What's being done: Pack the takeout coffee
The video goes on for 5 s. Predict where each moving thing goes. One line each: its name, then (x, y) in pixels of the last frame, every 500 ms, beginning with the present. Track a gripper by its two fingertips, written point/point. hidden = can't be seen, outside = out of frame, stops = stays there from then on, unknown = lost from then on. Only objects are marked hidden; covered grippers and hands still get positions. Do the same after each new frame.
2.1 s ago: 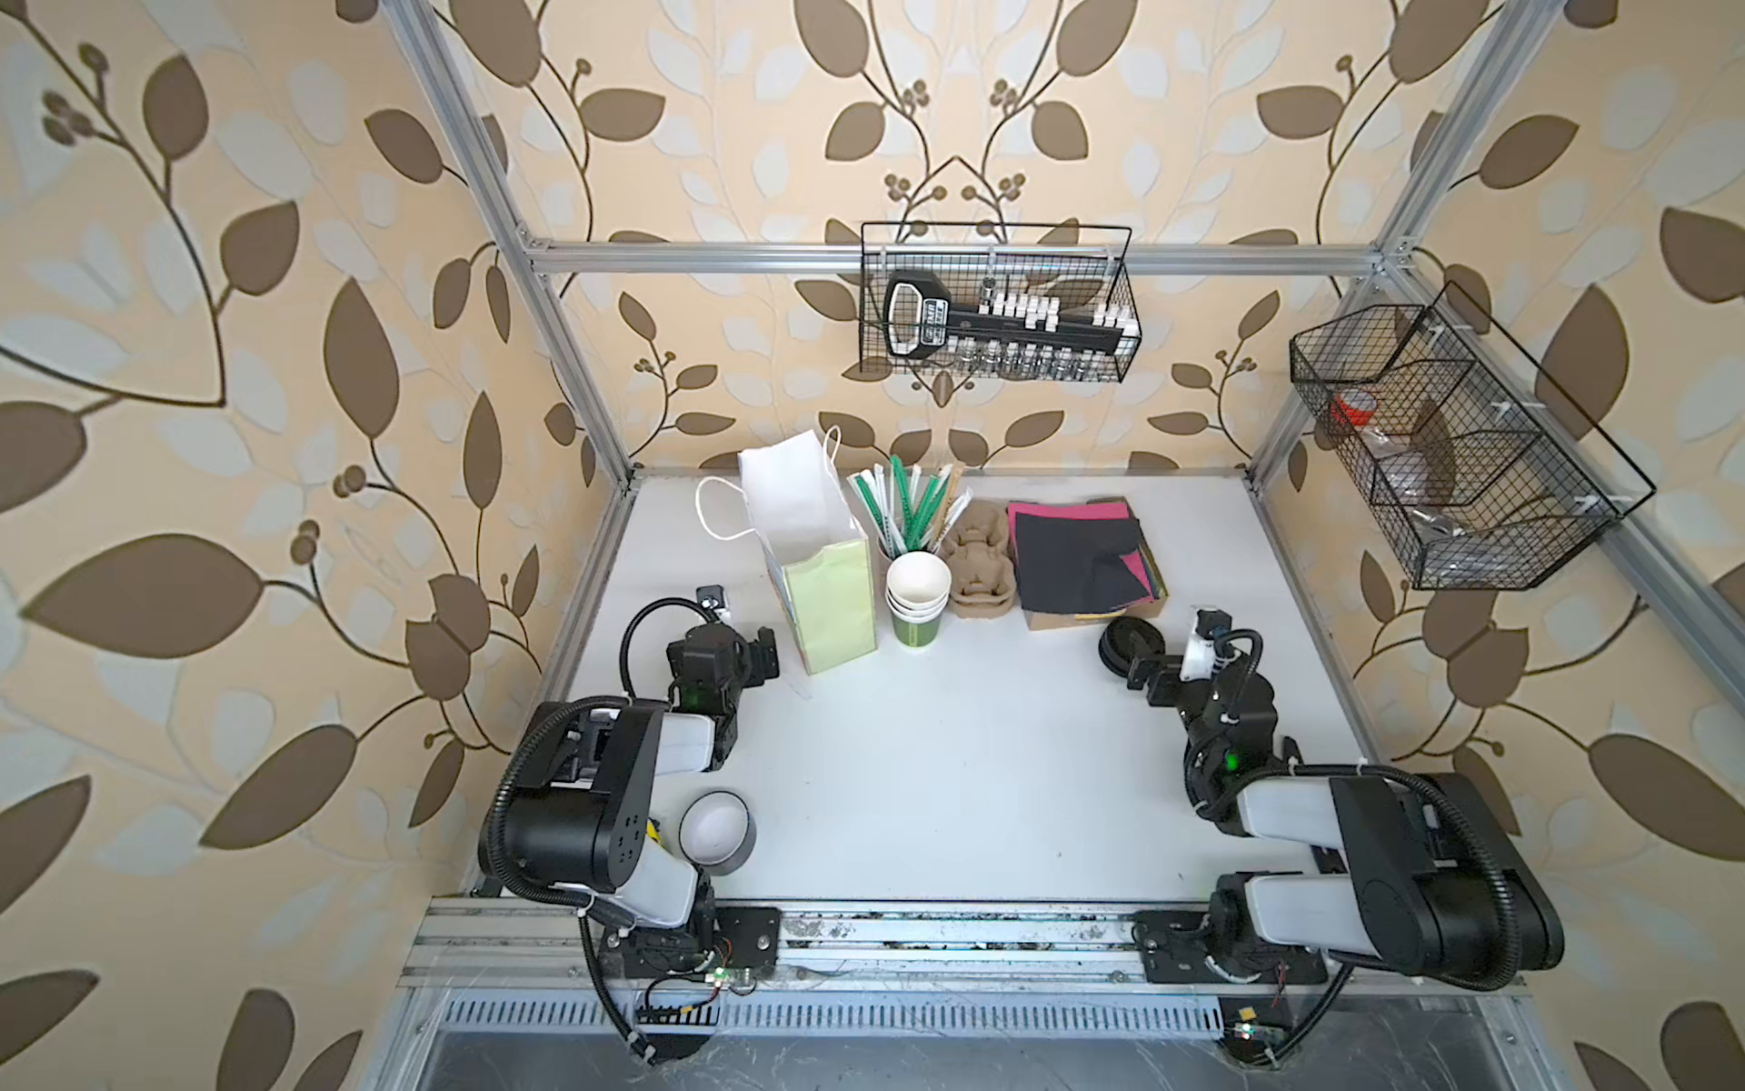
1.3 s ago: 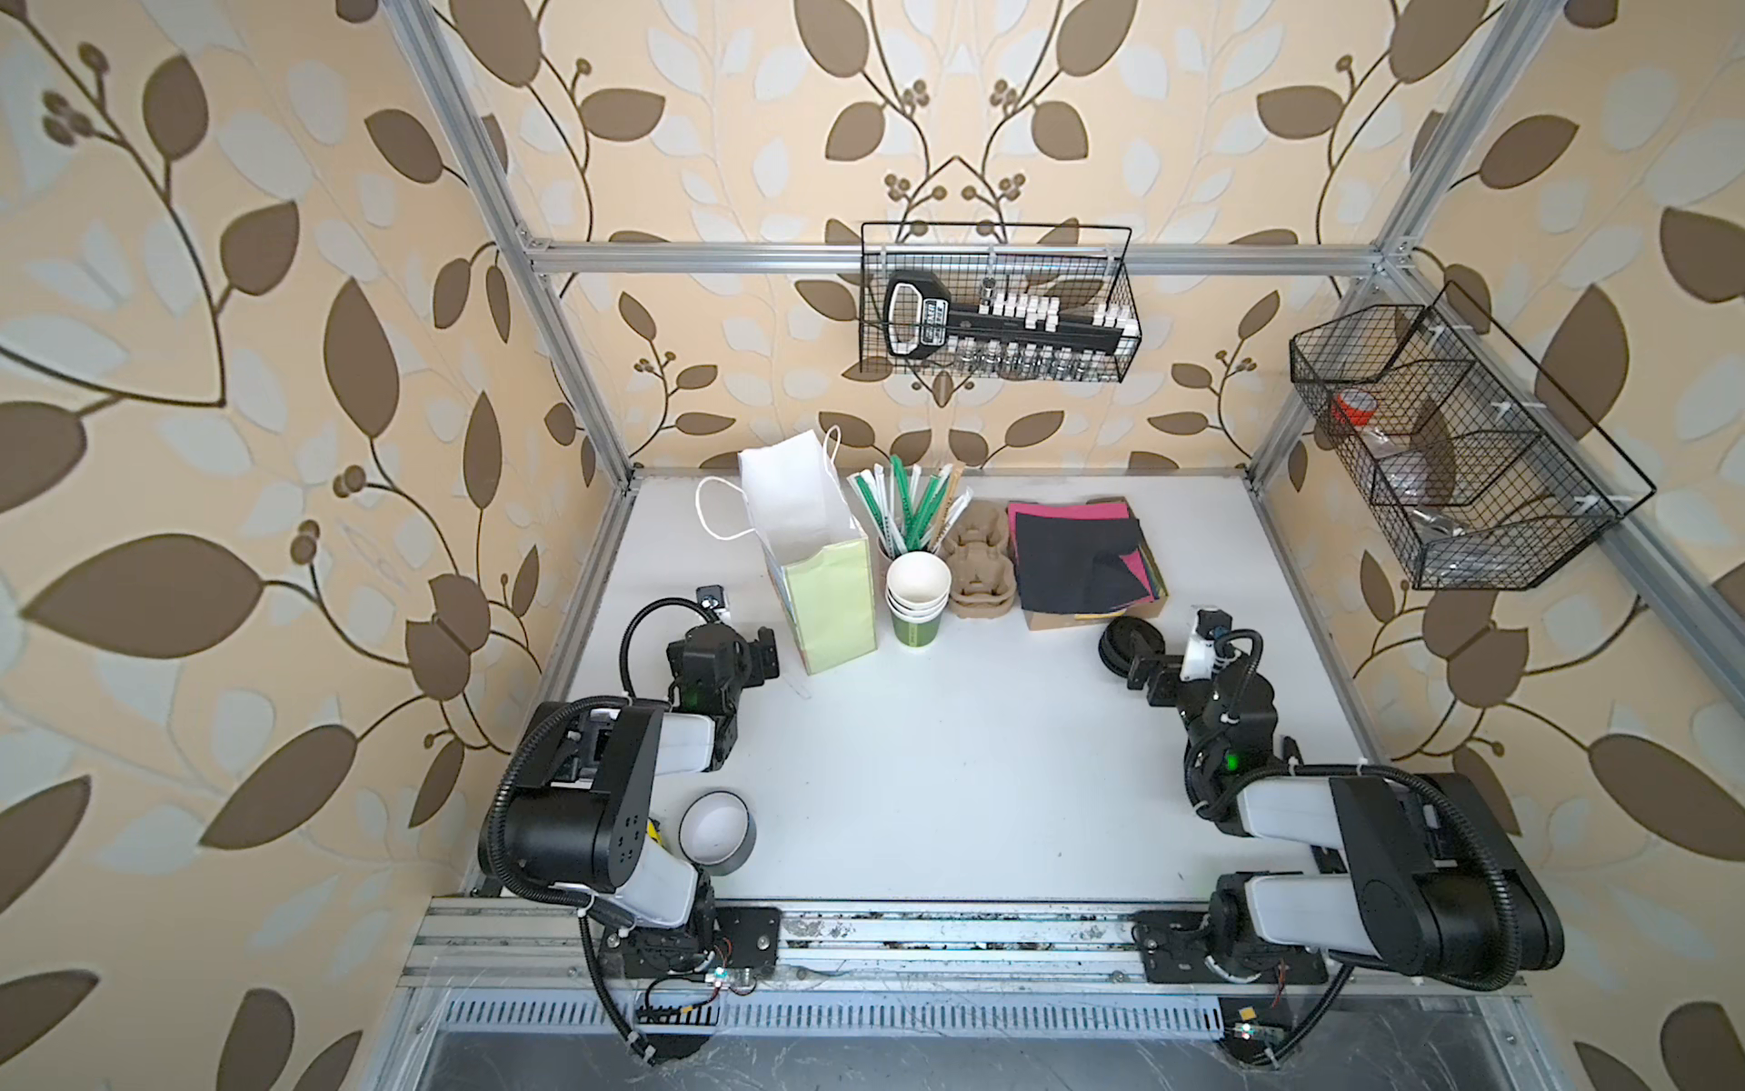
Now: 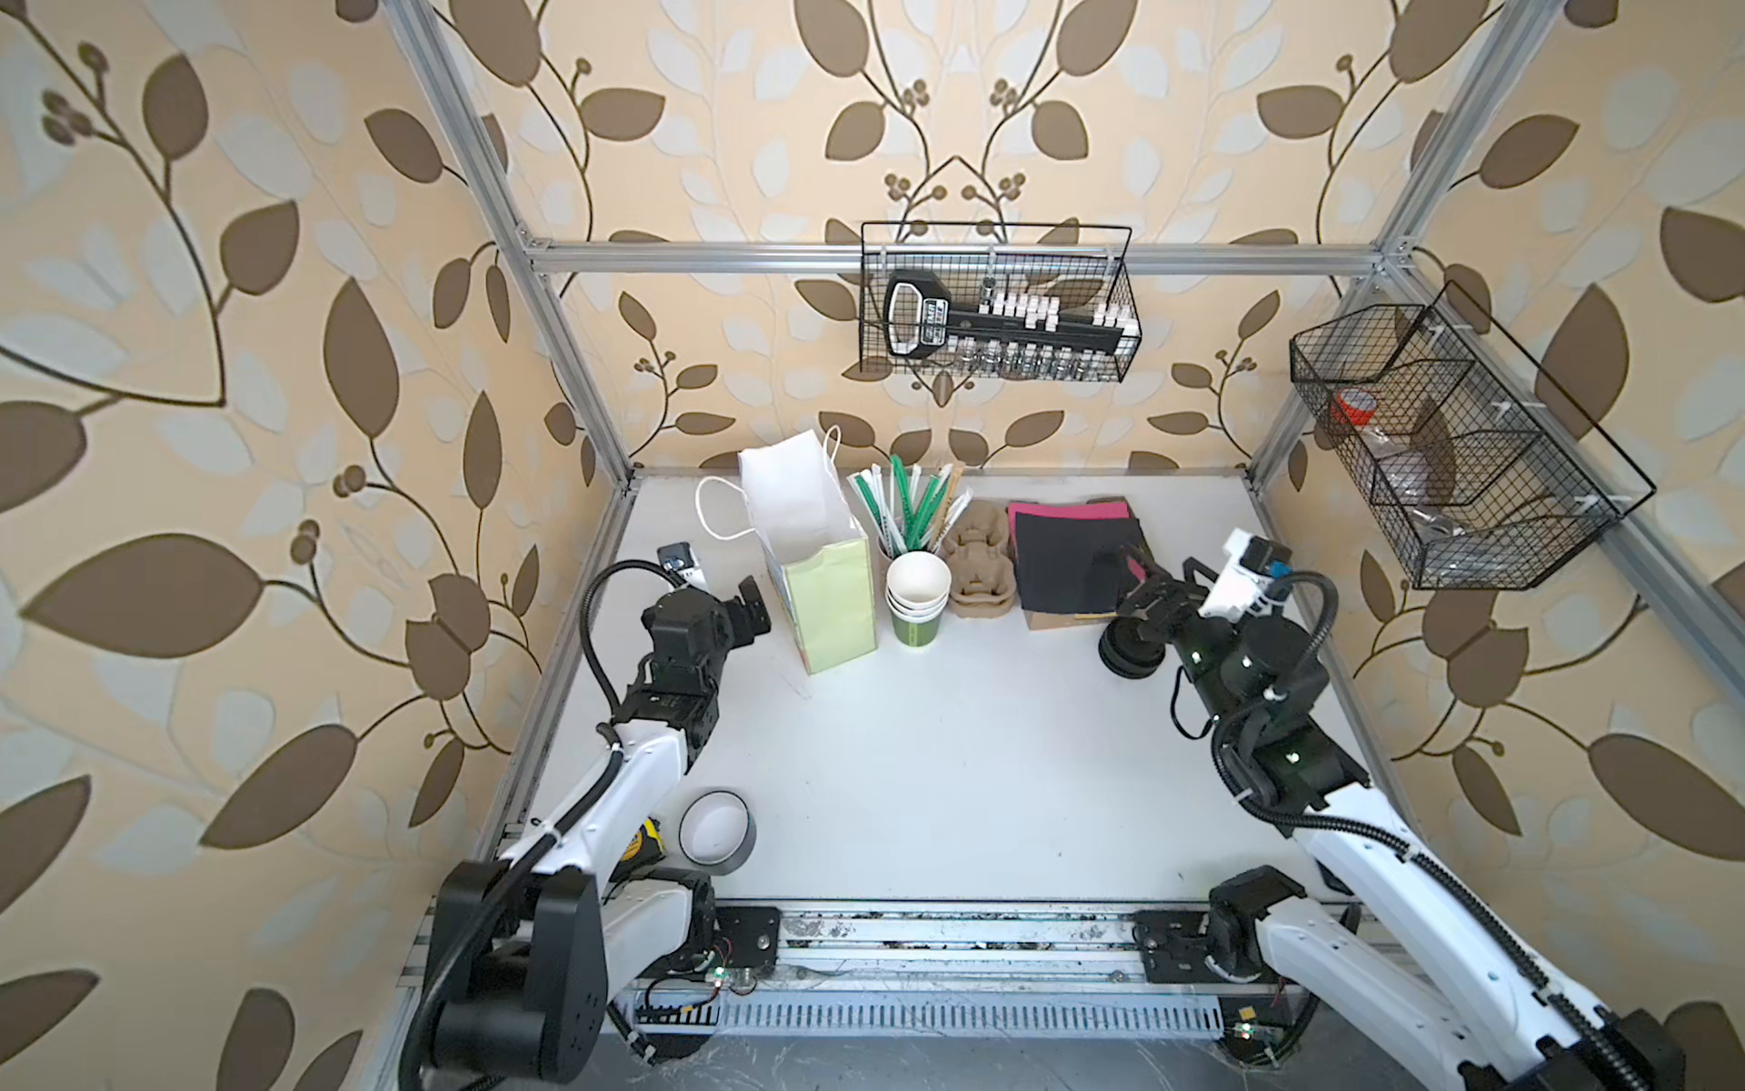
green paper cup stack: (916, 606) (916, 606) (916, 606) (916, 606) (915, 606) (914, 606) (917, 618) (921, 633) stops
dark paper cup with white interior: (919, 589) (919, 589) (919, 589) (919, 589) (918, 589) (914, 589) (918, 600) (923, 614) (924, 621) stops
robot's left gripper: (681, 599)/(749, 582) (669, 631)/(731, 588) (688, 658)/(759, 624) (701, 660)/(771, 628) (708, 660)/(779, 630) (731, 665)/(800, 638) (771, 681)/(836, 657) (826, 680)/(884, 653) (843, 693)/(893, 654) (850, 684)/(896, 641) (854, 682)/(899, 640)
robot's right gripper: (1124, 547)/(1185, 562) (968, 533)/(1027, 529) (927, 564)/(957, 558) (927, 568)/(953, 563) (938, 567)/(950, 566) (940, 570)/(942, 569) (942, 565)/(944, 565) (951, 592)/(953, 592) (950, 598)/(952, 598) stops

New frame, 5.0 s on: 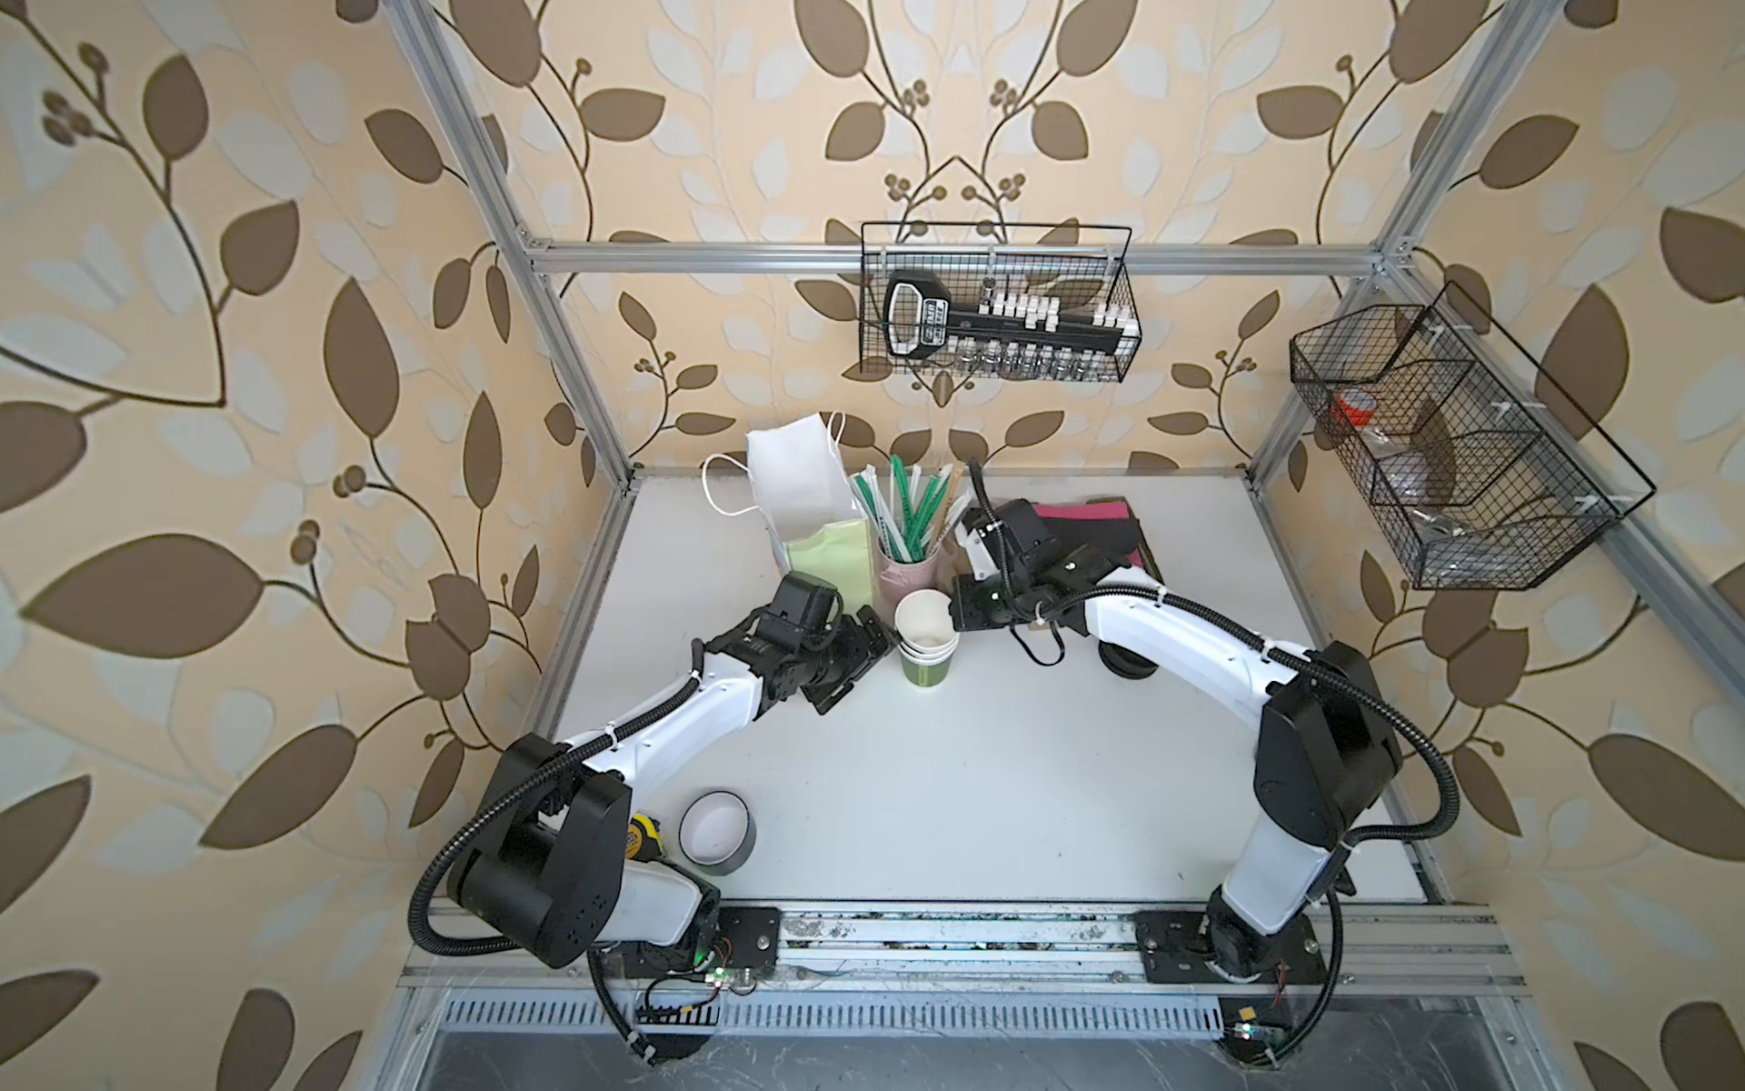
dark paper cup with white interior: (927, 627) (927, 627) (943, 591) (959, 555) (1007, 608) (1063, 701) (1061, 715) stops
robot's left gripper: (854, 682)/(899, 640) (853, 683)/(898, 641) (852, 682)/(899, 640) (855, 672)/(904, 631) (858, 646)/(908, 605) (862, 631)/(915, 591) (907, 683)/(964, 646) (924, 681)/(979, 647) (931, 664)/(986, 632) (918, 650)/(974, 620) (910, 637)/(970, 610)
robot's right gripper: (951, 609)/(953, 609) (951, 609)/(953, 609) (952, 595)/(954, 595) (966, 545)/(968, 545) (1076, 569)/(1079, 570) (1098, 707)/(1101, 707) (1096, 714)/(1098, 714) (1086, 707)/(1110, 709) (1121, 669)/(1166, 679) (1131, 666)/(1175, 681) (1122, 641)/(1167, 658)

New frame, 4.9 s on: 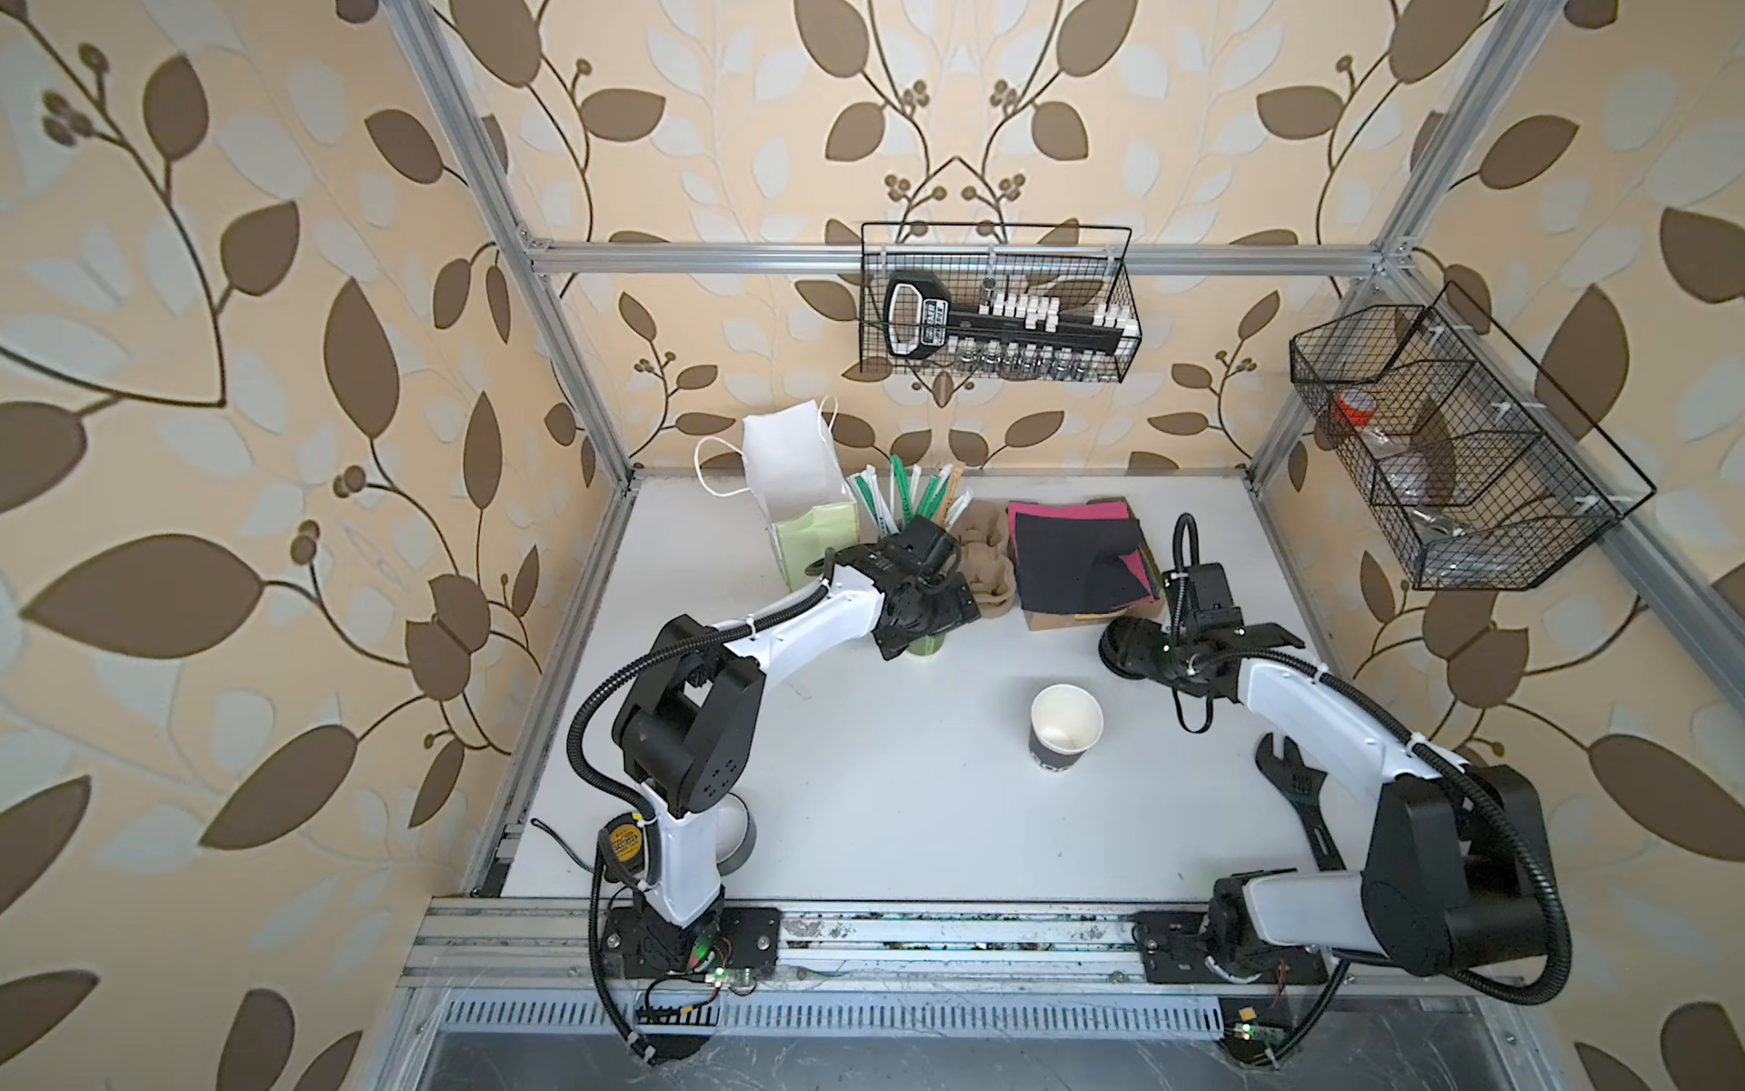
robot's left gripper: (911, 640)/(970, 613) (899, 621)/(965, 599) (789, 626)/(867, 625) (773, 623)/(852, 624) stops
robot's right gripper: (1123, 649)/(1167, 666) (1120, 631)/(1170, 651) (1121, 633)/(1169, 652) (1119, 634)/(1166, 652) (1115, 633)/(1161, 651) (1116, 627)/(1163, 645) (1109, 620)/(1162, 636) (1102, 627)/(1155, 640) (1101, 629)/(1153, 639) (1102, 633)/(1151, 642) (1106, 616)/(1153, 627)

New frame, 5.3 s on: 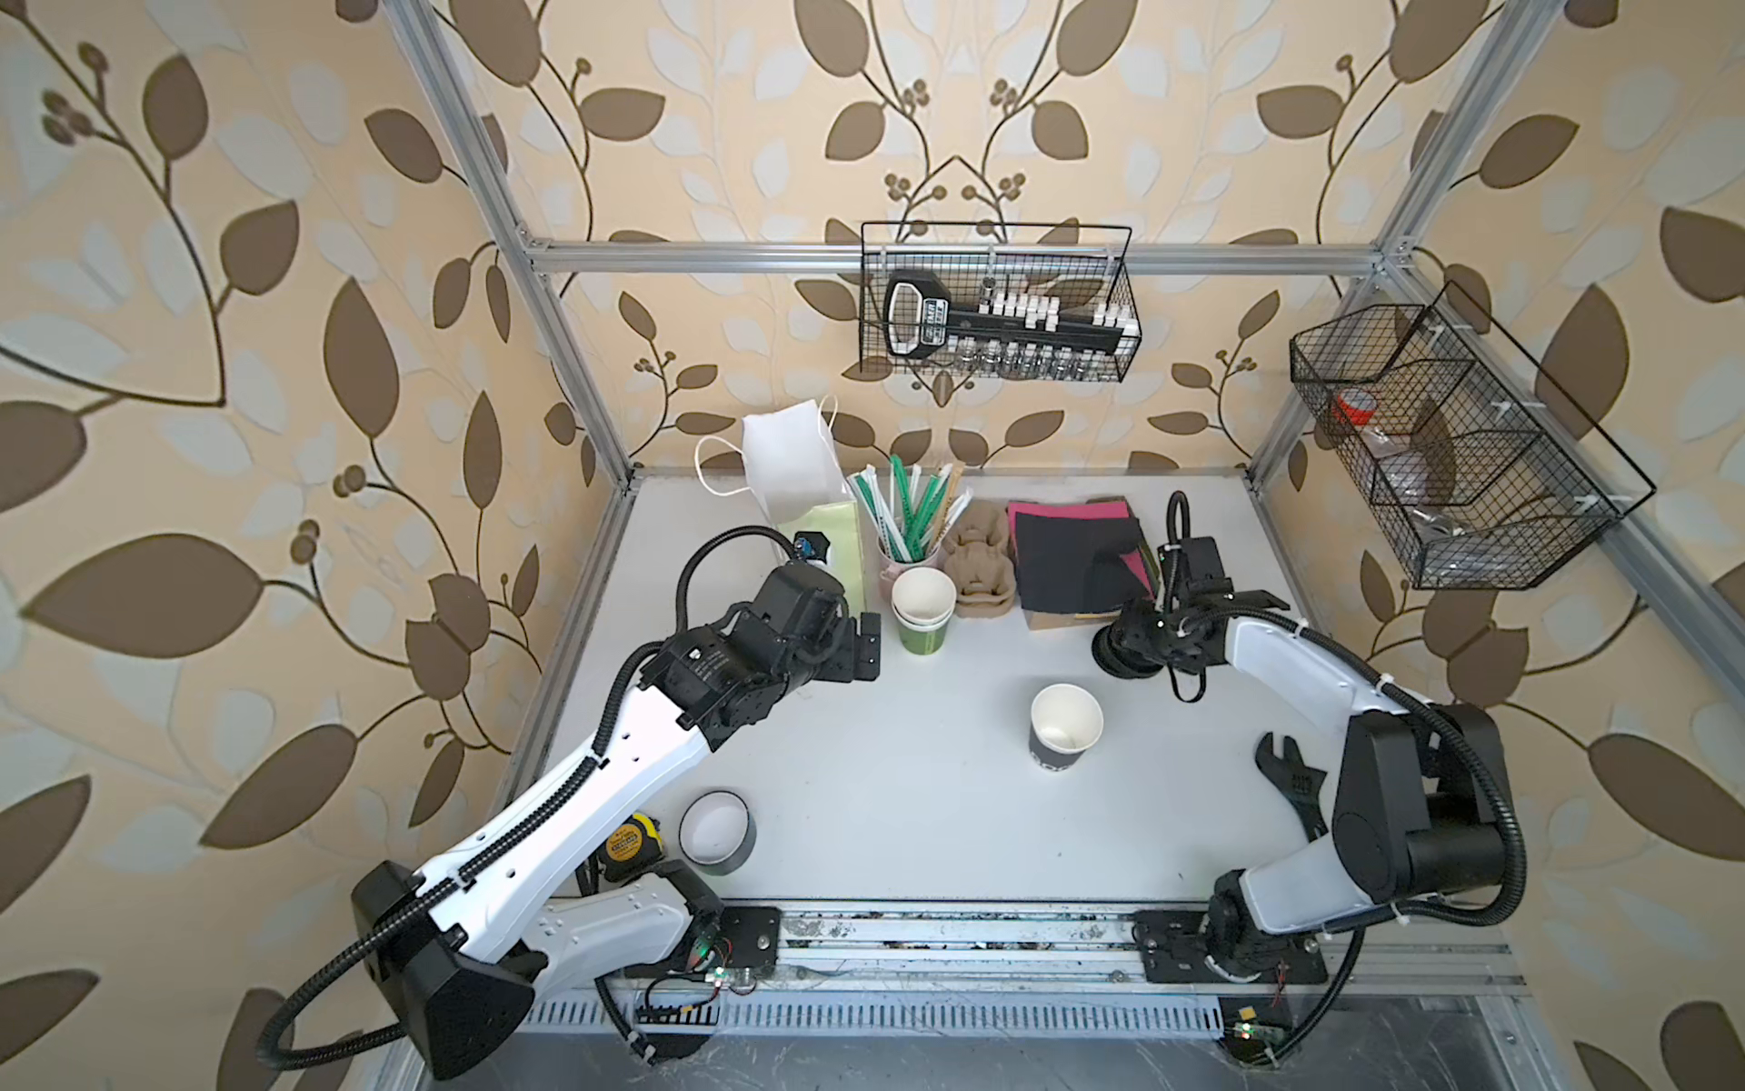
black cup lid: (1126, 644) (1129, 636) (1131, 630) (1130, 636) (1129, 640) (1129, 641) (1126, 642) (1121, 645) (1103, 662) (1077, 693) (1069, 699)
black cup lid: (1123, 649) (1123, 644) (1126, 641) (1126, 643) (1126, 644) (1126, 644) (1118, 652) (1104, 666) (1096, 674) (1096, 674) hidden
robot's left gripper: (802, 627)/(878, 632) (940, 568)/(1007, 549) (1063, 568)/(1127, 541) (1092, 610)/(1147, 575) (1112, 607)/(1165, 568) (1115, 609)/(1169, 570) (1112, 619)/(1164, 580) (1086, 551)/(1146, 520) (889, 529)/(969, 521) (760, 625)/(843, 637) (748, 629)/(831, 641)
robot's right gripper: (1117, 633)/(1160, 649) (1118, 624)/(1156, 644) (1124, 619)/(1158, 640) (1122, 625)/(1155, 645) (1121, 630)/(1154, 650) (1123, 630)/(1156, 650) (1127, 628)/(1161, 648) (1123, 634)/(1159, 652) (1075, 655)/(1119, 657) (1059, 699)/(1107, 690) (1050, 704)/(1097, 693)

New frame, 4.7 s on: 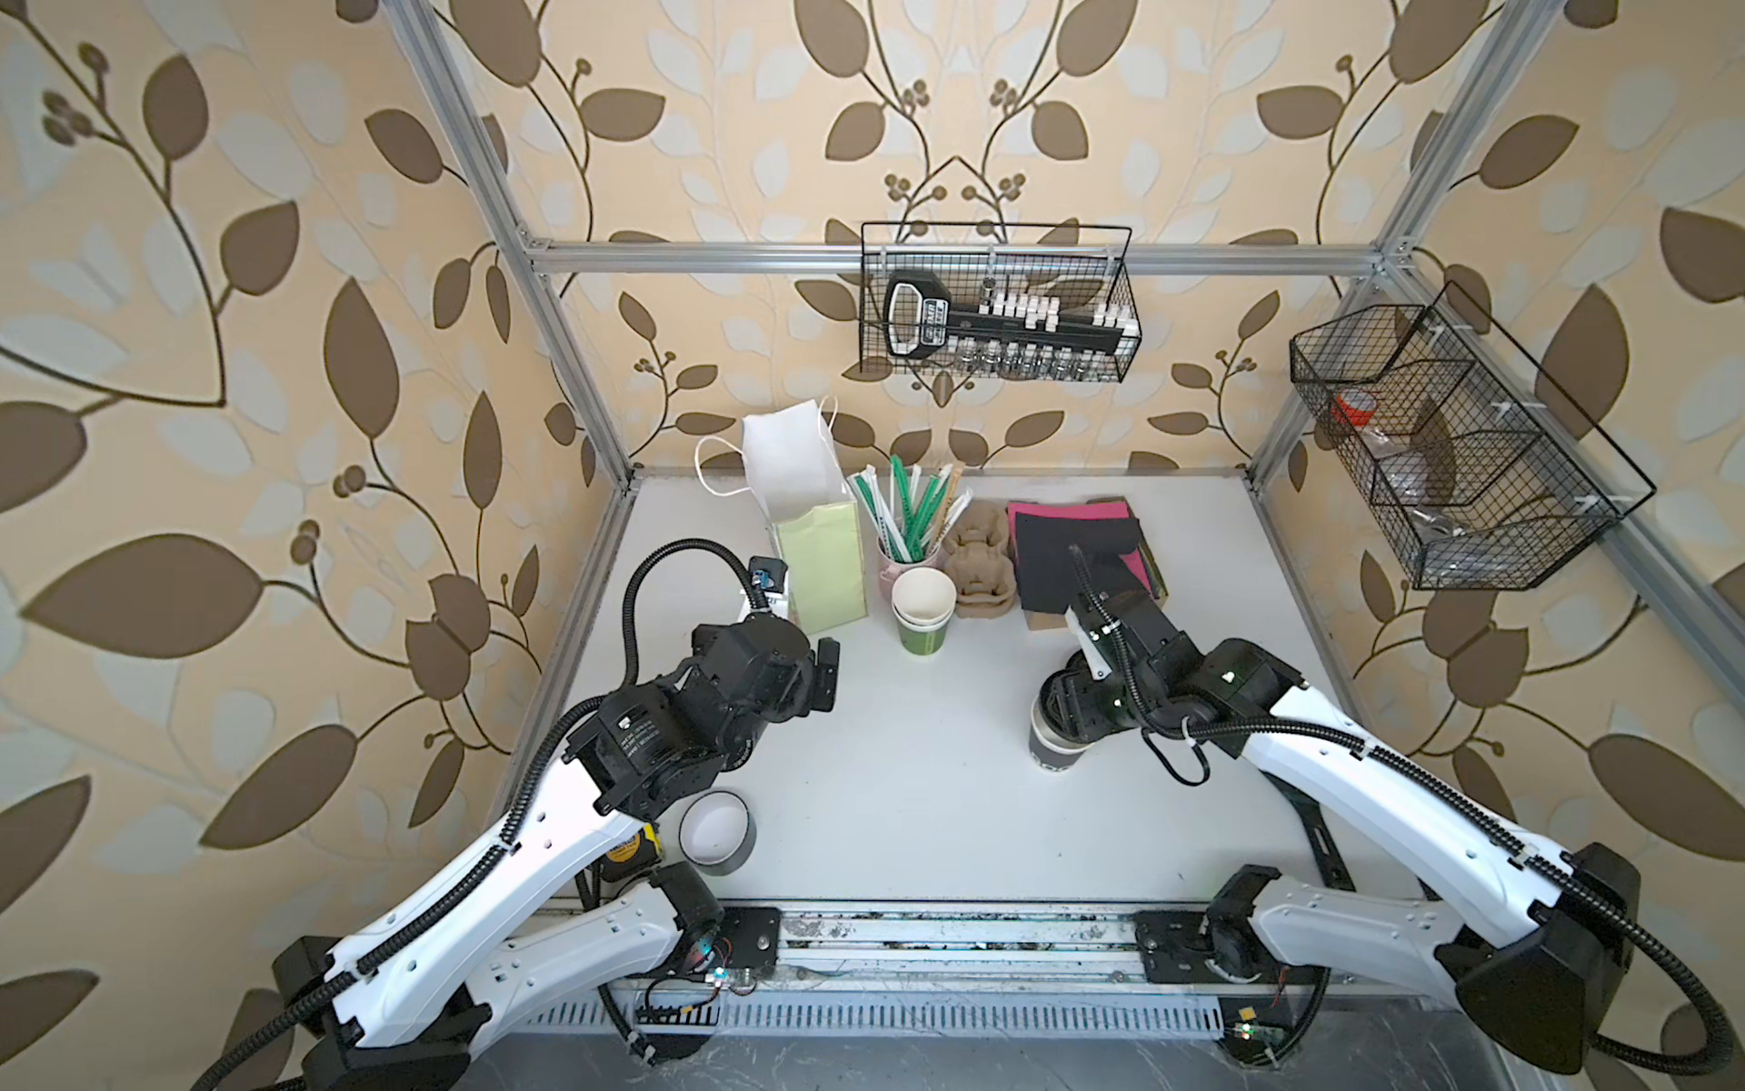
black cup lid: (1074, 701) (1066, 698) (1066, 706) (1063, 712) (1066, 712) (1060, 711) (1054, 709) (1050, 709) (1053, 714) (1061, 730) (1058, 736)
robot's right gripper: (1054, 706)/(1102, 694) (1047, 701)/(1094, 690) (1046, 709)/(1093, 697) (1045, 716)/(1091, 703) (1046, 716)/(1093, 704) (1037, 717)/(1083, 705) (1034, 717)/(1081, 707) (1031, 717)/(1077, 708) (1030, 719)/(1076, 708) (1039, 738)/(1087, 728) (1038, 741)/(1085, 731)

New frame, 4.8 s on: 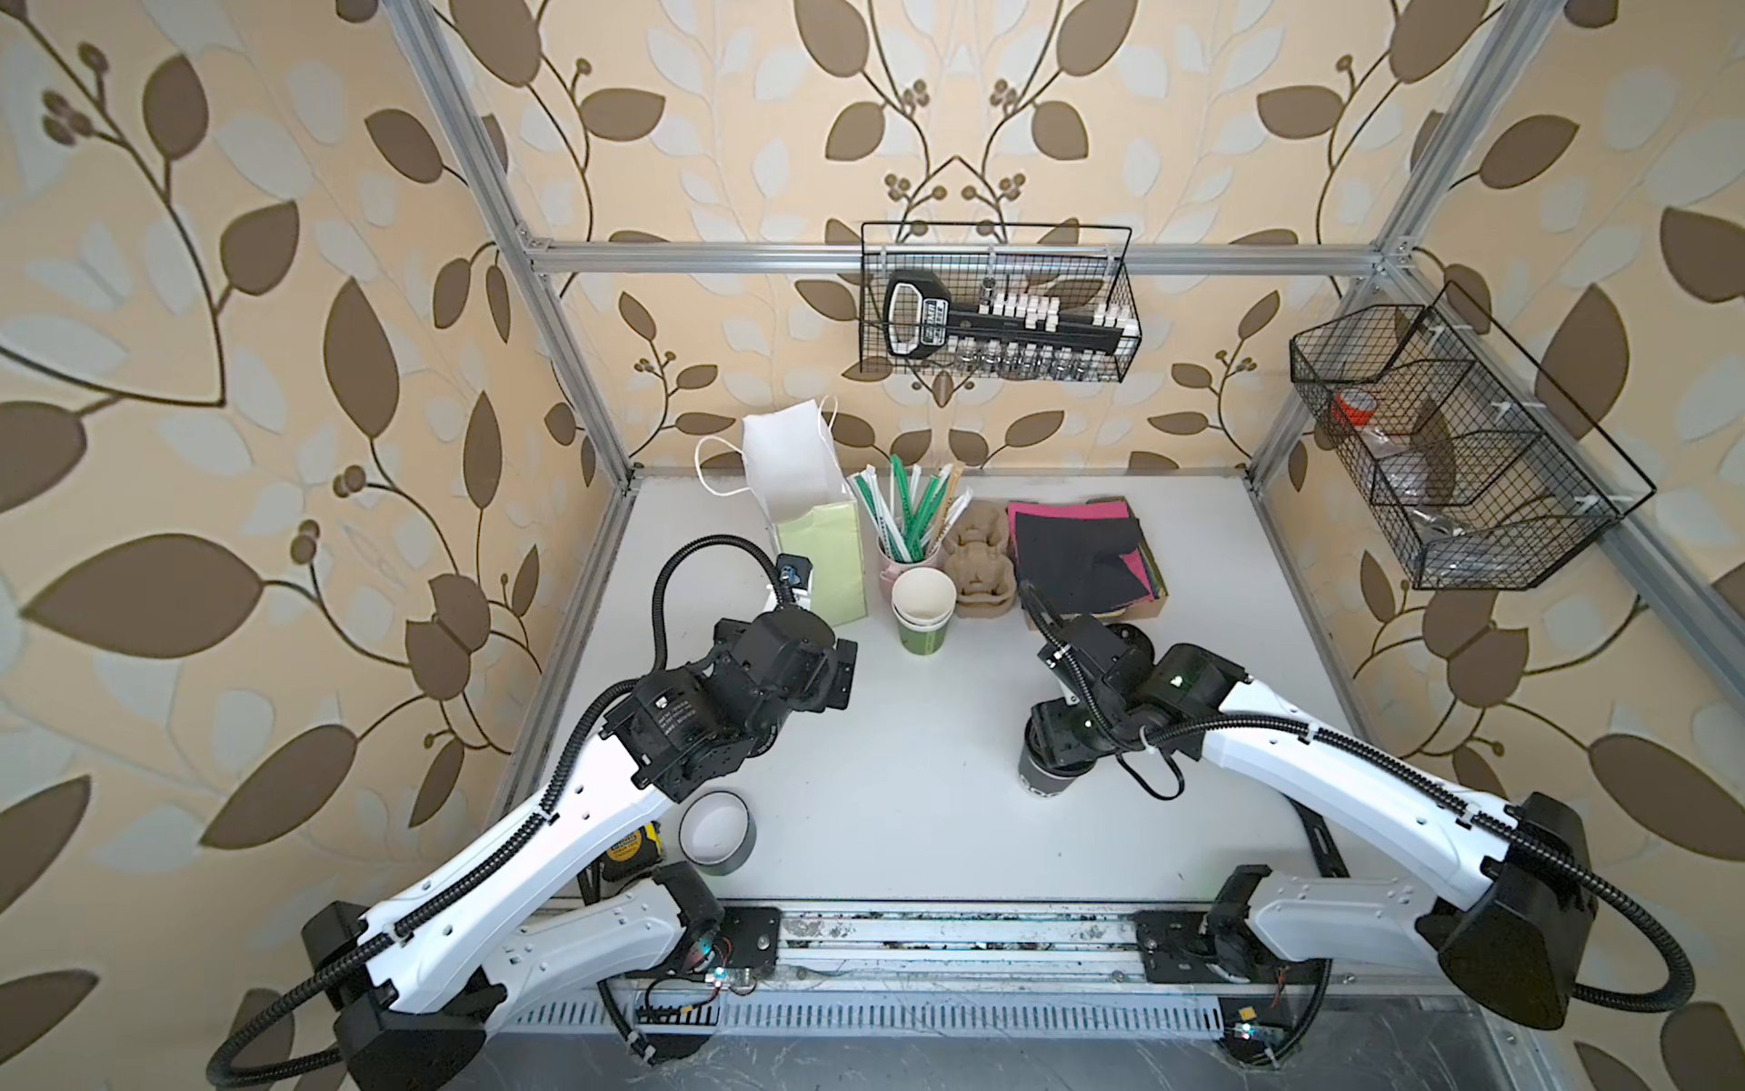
dark paper cup with white interior: (1055, 753) (1047, 753) (1031, 747) (1024, 742) (1015, 740) (1007, 745) (1004, 747) (1010, 749) (1020, 757) stops
black cup lid: (1061, 734) (1055, 739) (1036, 739) (1028, 732) (1019, 729) (1013, 734) (1010, 736) (1011, 739) (1023, 744) stops
robot's left gripper: (762, 631)/(842, 647) (762, 631)/(842, 647) (762, 631)/(842, 647) (765, 633)/(845, 649) (794, 655)/(871, 671) (851, 753)/(918, 745) (894, 777)/(953, 754) (917, 782)/(973, 757) (925, 781)/(980, 756) (876, 739)/(940, 722) (843, 744)/(912, 733)
robot's right gripper: (1037, 741)/(1085, 730) (1035, 744)/(1083, 732) (1015, 742)/(1062, 726) (1003, 733)/(1050, 714) (995, 736)/(1042, 713) (991, 743)/(1036, 719) (990, 745)/(1035, 721) (986, 745)/(1032, 721) (987, 748)/(1033, 726) (1015, 755)/(1062, 737) (1009, 761)/(1055, 744)

